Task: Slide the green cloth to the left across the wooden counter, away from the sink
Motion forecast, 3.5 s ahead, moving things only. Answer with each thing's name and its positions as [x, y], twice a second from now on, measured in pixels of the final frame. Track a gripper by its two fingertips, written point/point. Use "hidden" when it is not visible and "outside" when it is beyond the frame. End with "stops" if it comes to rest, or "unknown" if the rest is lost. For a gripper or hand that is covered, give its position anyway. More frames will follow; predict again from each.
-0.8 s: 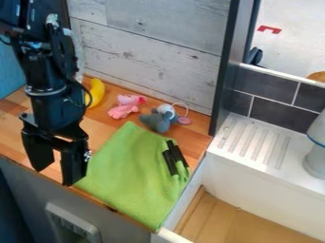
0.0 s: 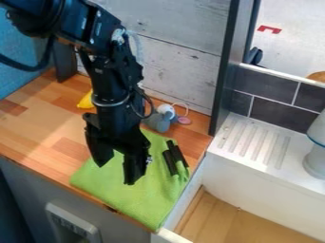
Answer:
green cloth: [134, 175] [122, 176] [111, 177] [87, 173] [60, 158] [53, 150] stops
black robot gripper: [102, 165]/[130, 183] [99, 169]/[127, 187] [96, 173]/[124, 190] [79, 171]/[106, 187] [50, 157]/[74, 170] [33, 140]/[57, 154] [47, 121]/[73, 135] [75, 116]/[100, 128]

